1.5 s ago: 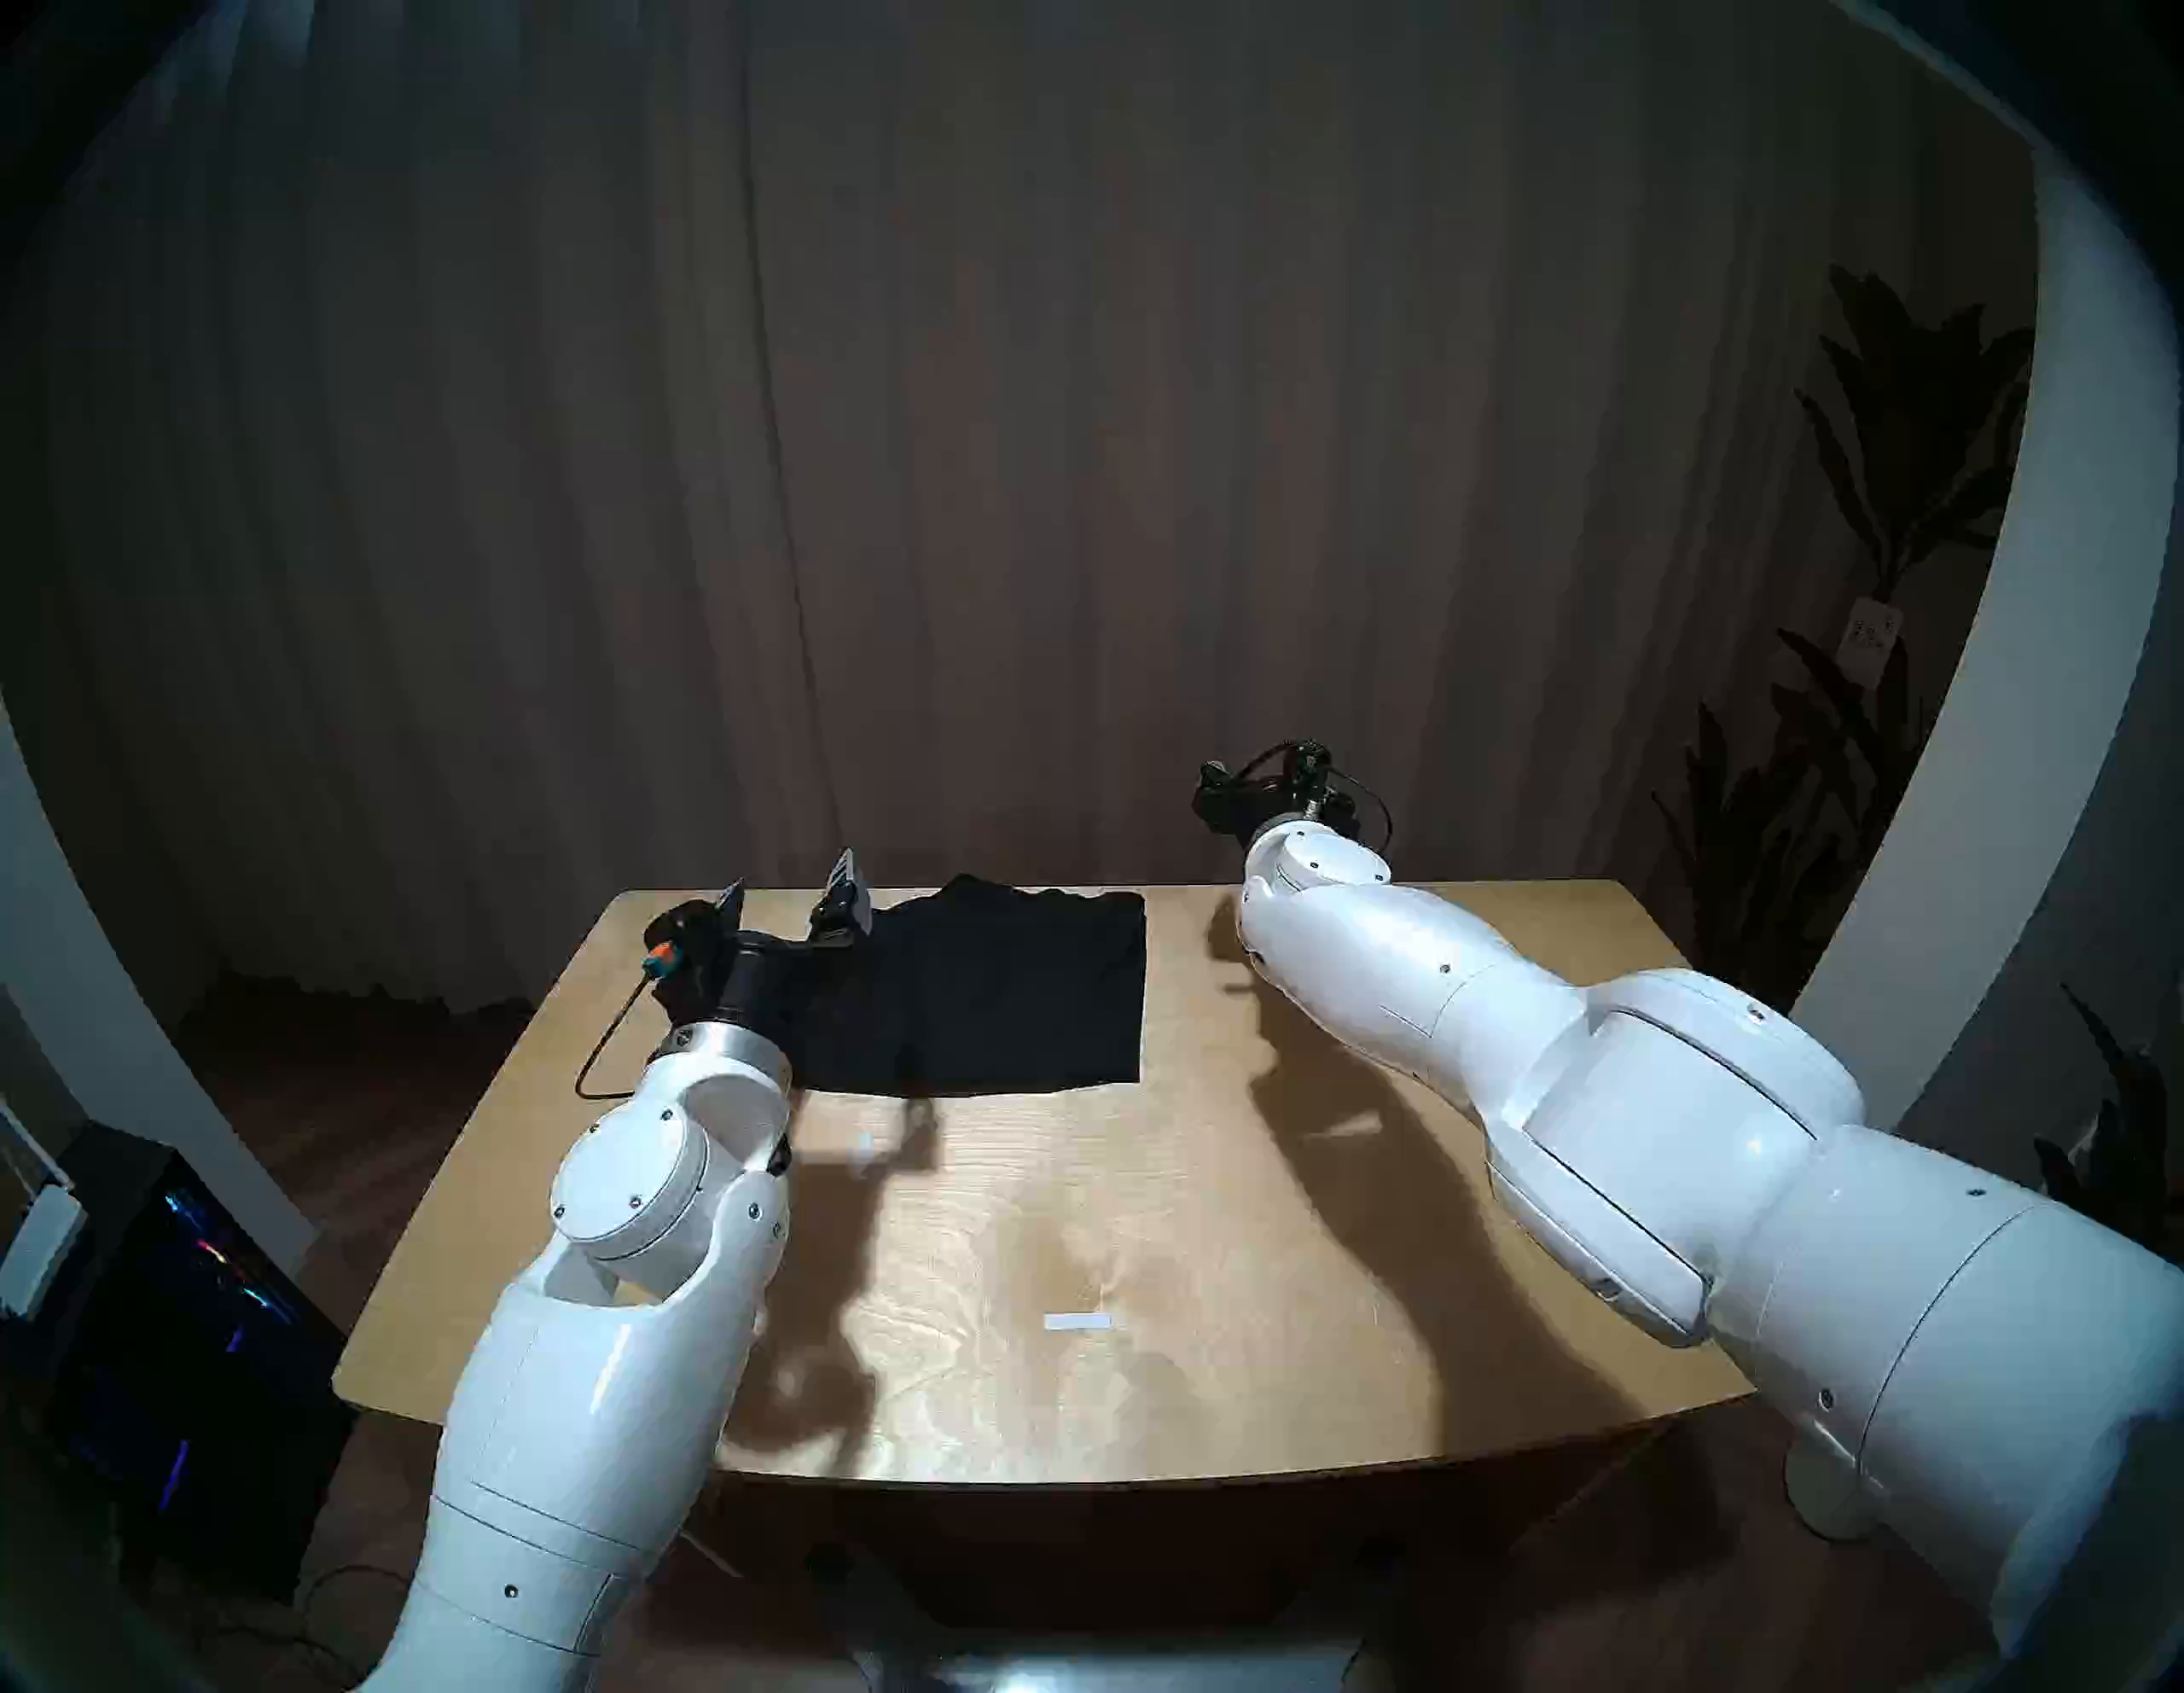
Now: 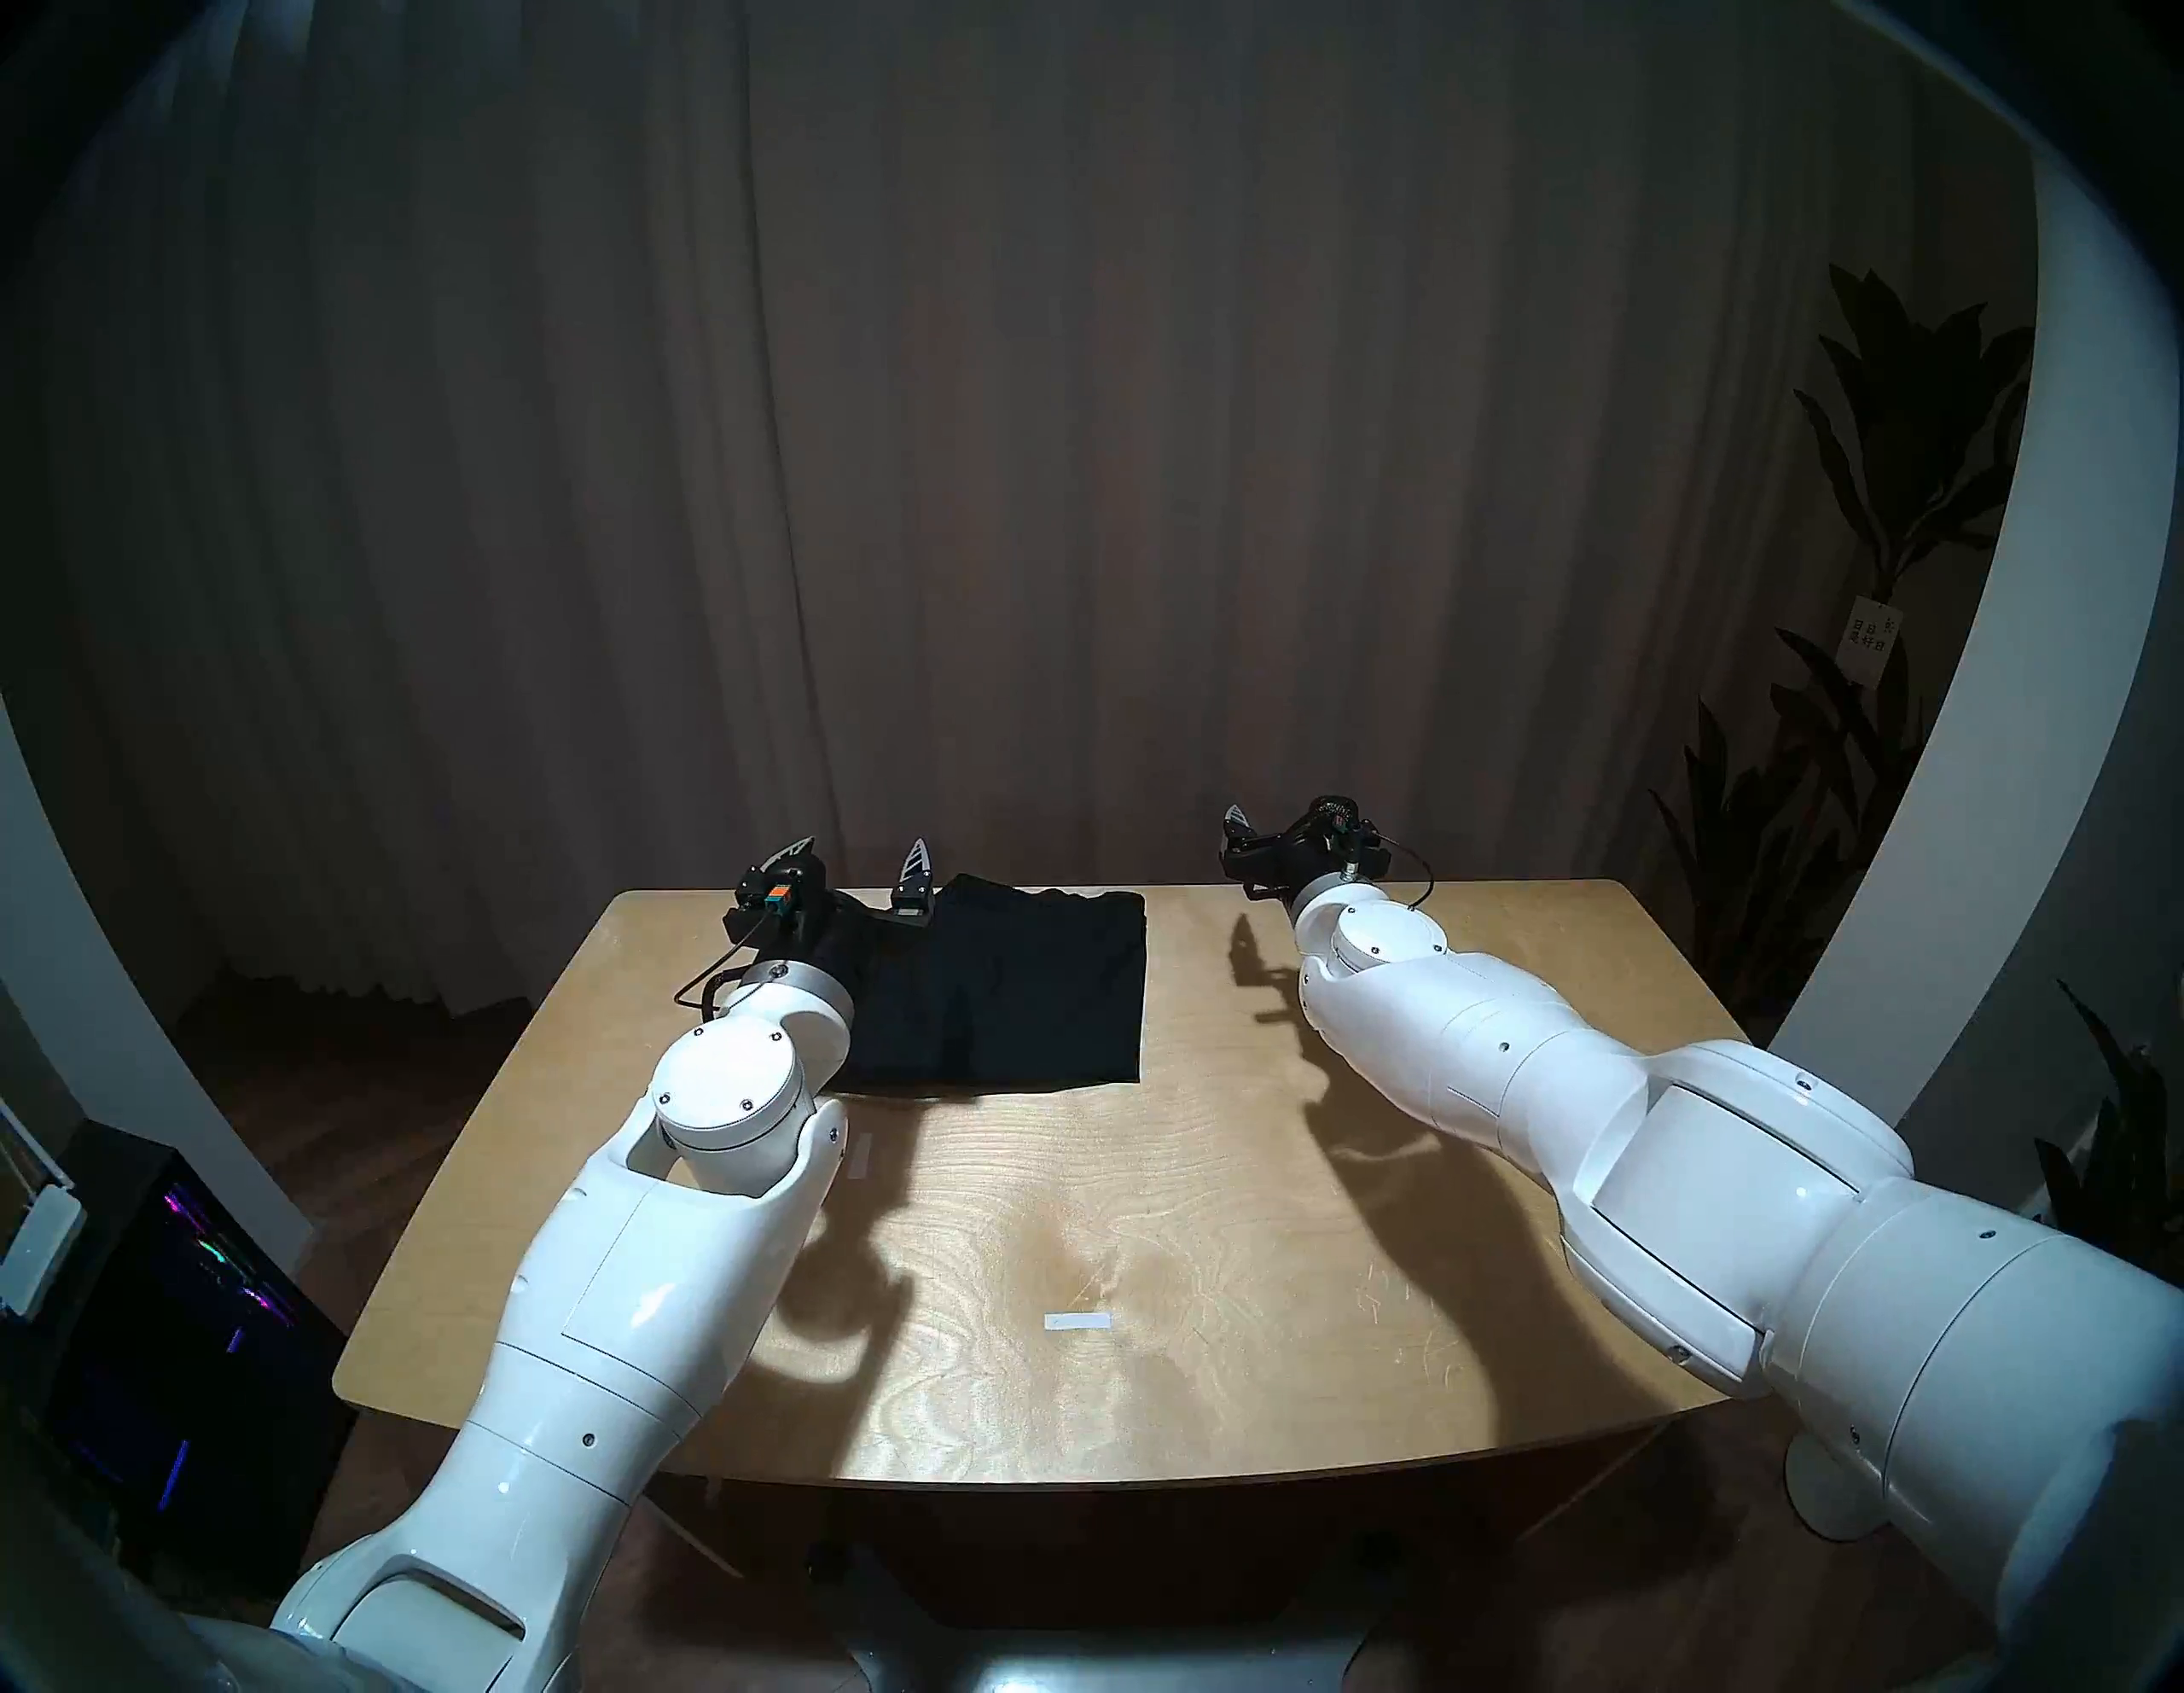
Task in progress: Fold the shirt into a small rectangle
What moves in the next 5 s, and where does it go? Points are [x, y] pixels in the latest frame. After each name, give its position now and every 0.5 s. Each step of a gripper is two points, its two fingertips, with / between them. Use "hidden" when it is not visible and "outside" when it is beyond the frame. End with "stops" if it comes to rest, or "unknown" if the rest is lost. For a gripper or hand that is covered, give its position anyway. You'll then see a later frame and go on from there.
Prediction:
robot's left gripper: [818, 842]/[914, 845] [829, 840]/[924, 849] [835, 838]/[928, 850] [771, 840]/[864, 851] [764, 844]/[856, 857] [772, 849]/[863, 864] [784, 856]/[873, 873] [803, 858]/[891, 876] [817, 858]/[903, 876] stops
robot's right gripper: [1312, 806]/[1235, 805] [1318, 814]/[1241, 816] [1333, 841]/[1258, 844] [1344, 847]/[1270, 850] [1339, 854]/[1266, 857] [1359, 839]/[1286, 839] [1405, 834]/[1331, 828] [1482, 814]/[1403, 809] [1482, 821]/[1401, 824] [1503, 850]/[1419, 859] [1540, 870]/[1458, 867]

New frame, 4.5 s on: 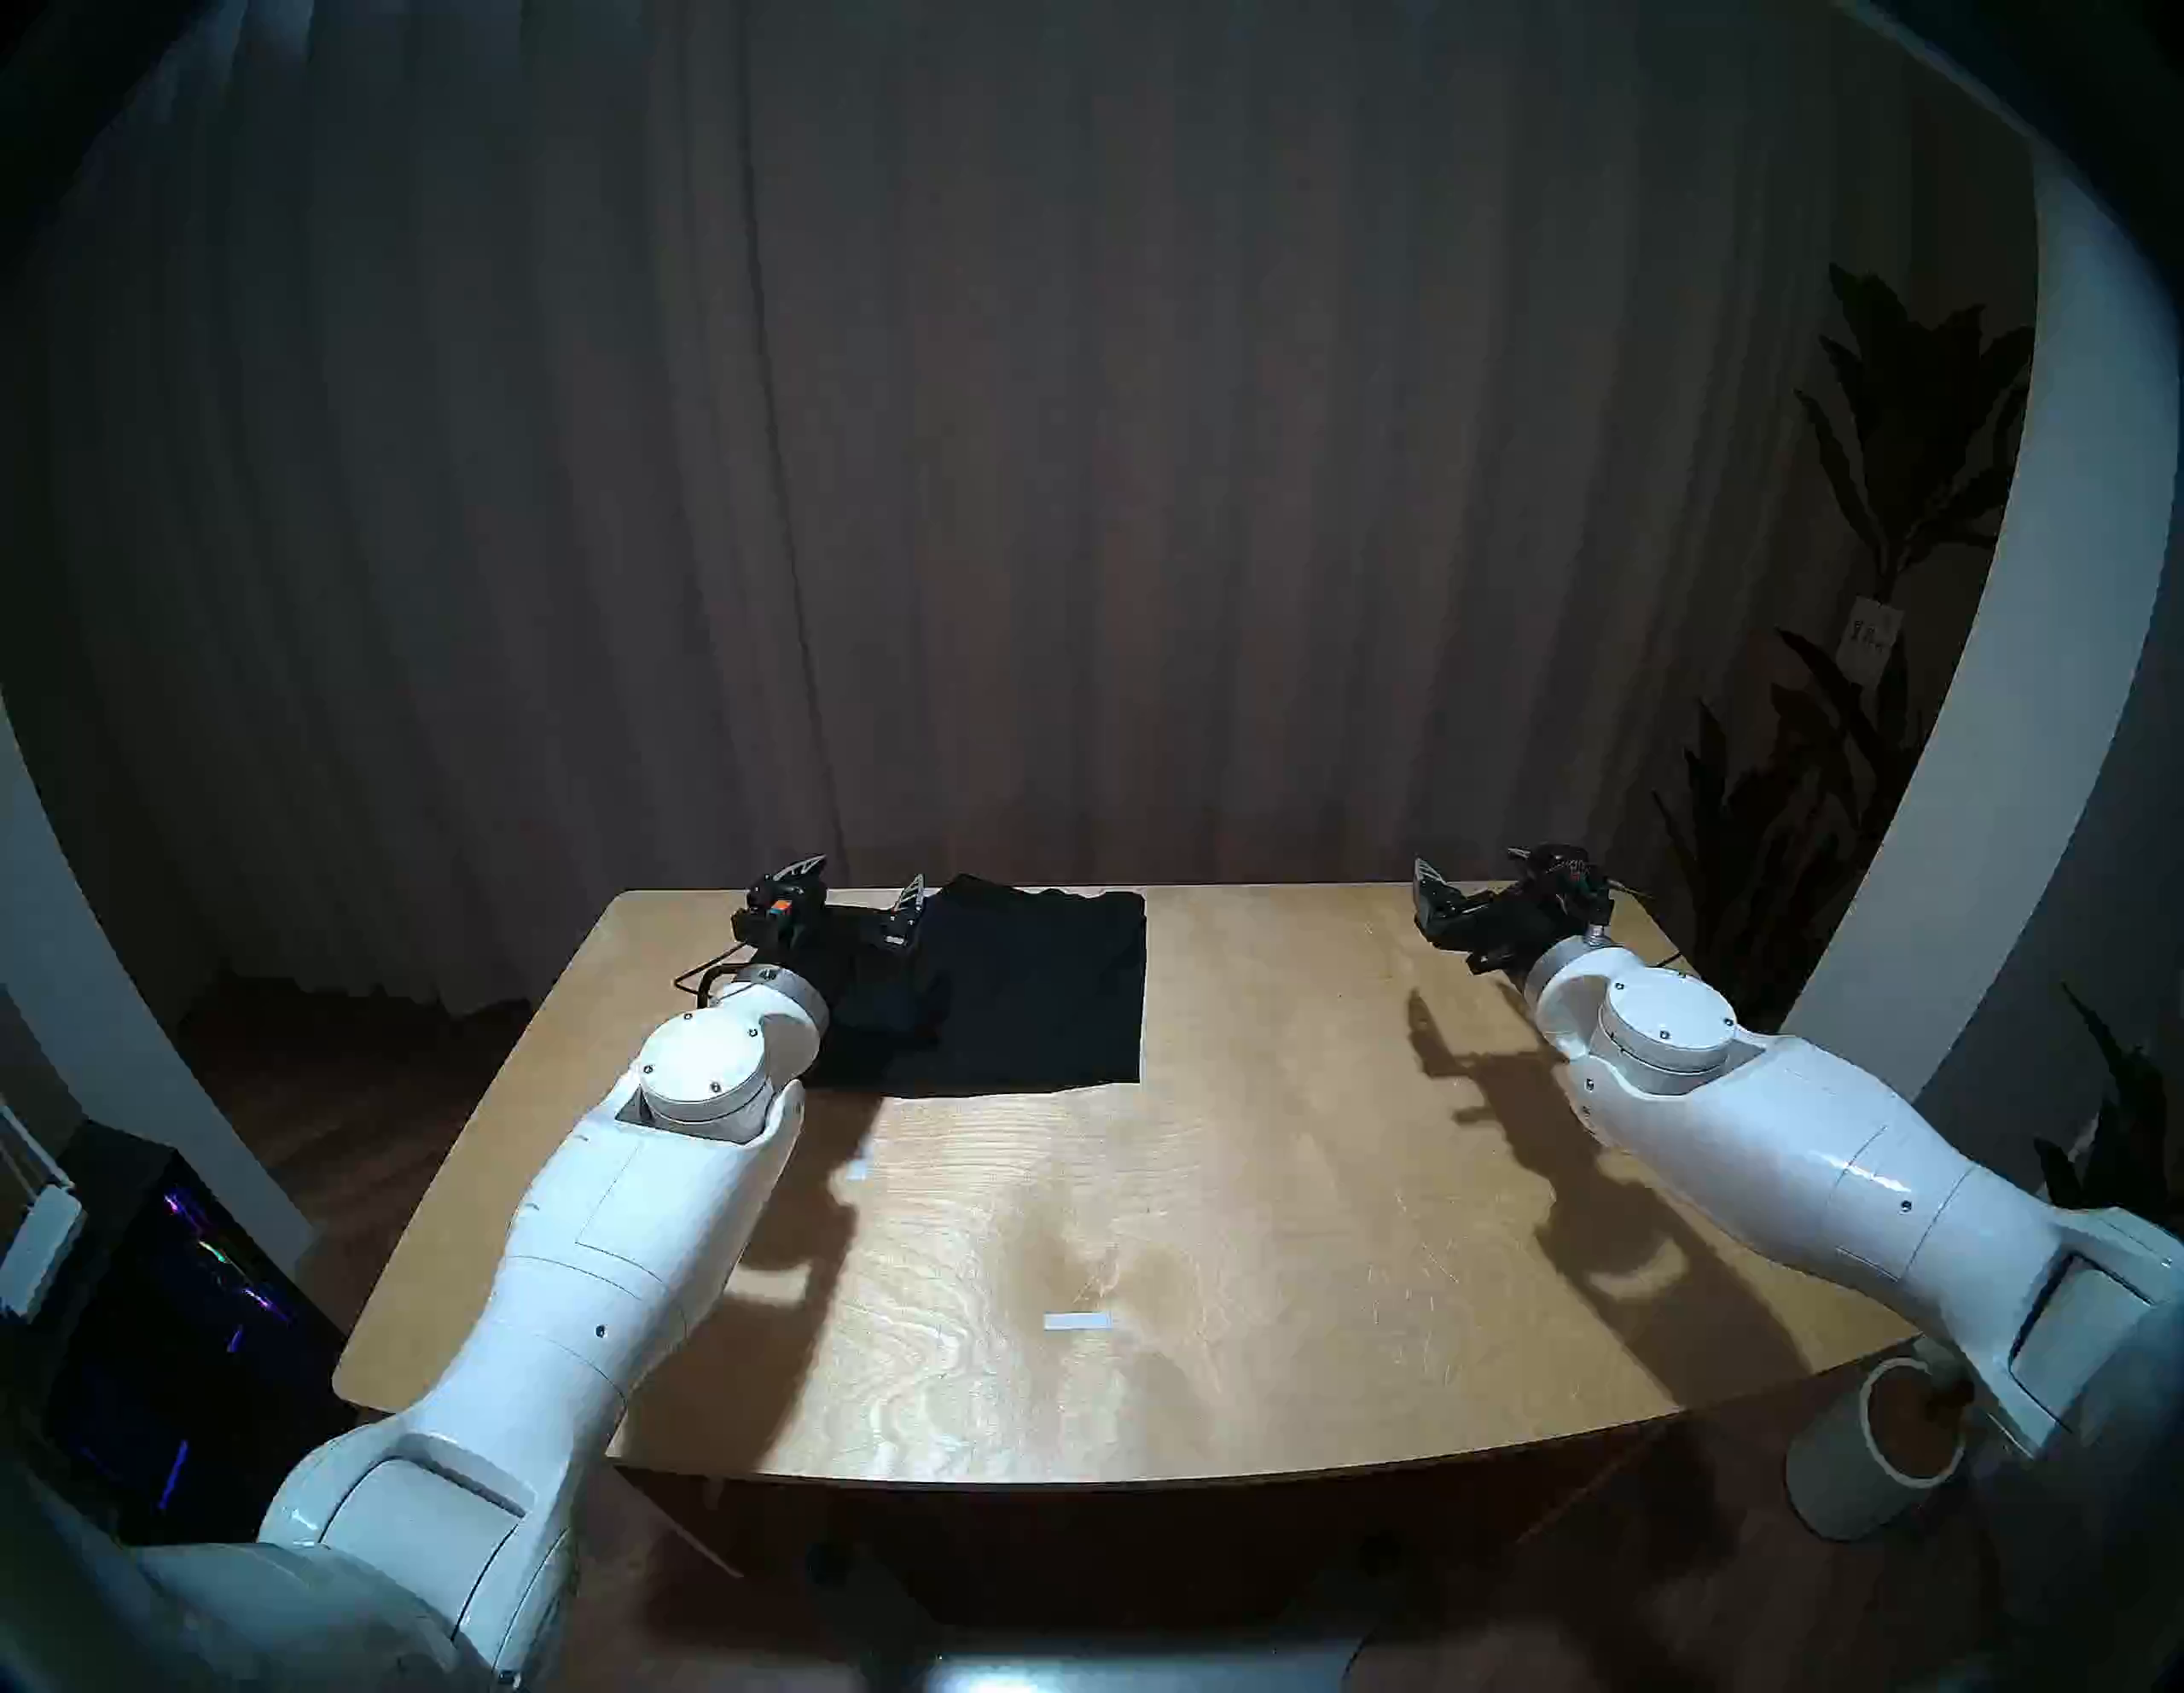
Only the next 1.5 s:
robot's left gripper: [830, 860]/[914, 878] [831, 861]/[913, 880] [838, 849]/[919, 869] [794, 847]/[877, 855]
robot's right gripper: [1503, 850]/[1419, 859] [1540, 870]/[1458, 867] [1551, 865]/[1474, 862] [1524, 860]/[1449, 860]

